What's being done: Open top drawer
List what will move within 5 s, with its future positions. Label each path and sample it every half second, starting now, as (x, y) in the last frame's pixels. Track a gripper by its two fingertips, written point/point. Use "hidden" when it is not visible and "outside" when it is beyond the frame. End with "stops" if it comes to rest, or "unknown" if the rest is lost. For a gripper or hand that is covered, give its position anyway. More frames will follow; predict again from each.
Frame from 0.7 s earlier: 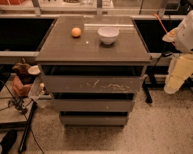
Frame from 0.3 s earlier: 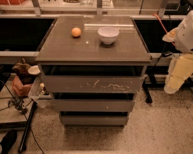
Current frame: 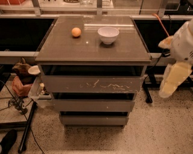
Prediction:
robot gripper with yellow fingers: (159, 45)/(163, 96) (152, 51)/(153, 98) (145, 54)/(144, 98) (139, 57)/(136, 98) (132, 60)/(128, 97) (124, 62)/(121, 98) (114, 66)/(113, 99) (106, 70)/(106, 100) (102, 71)/(103, 100) (101, 72)/(102, 100) (101, 72)/(102, 101)

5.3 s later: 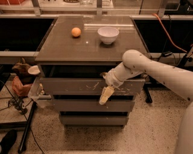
scratched gray drawer: (93, 82) (93, 82) (92, 83) (92, 86) (92, 88) (92, 88) (92, 89) (92, 91) (92, 92) (92, 93) (92, 94)
robot gripper with yellow fingers: (100, 74)/(101, 103) (100, 75)/(101, 105) (100, 79)/(100, 108) (99, 83)/(100, 114) (98, 87)/(100, 119) (98, 88)/(99, 120) (97, 90)/(99, 122) (98, 94)/(100, 128) (98, 95)/(100, 131) (99, 96)/(101, 133) (102, 97)/(103, 136)

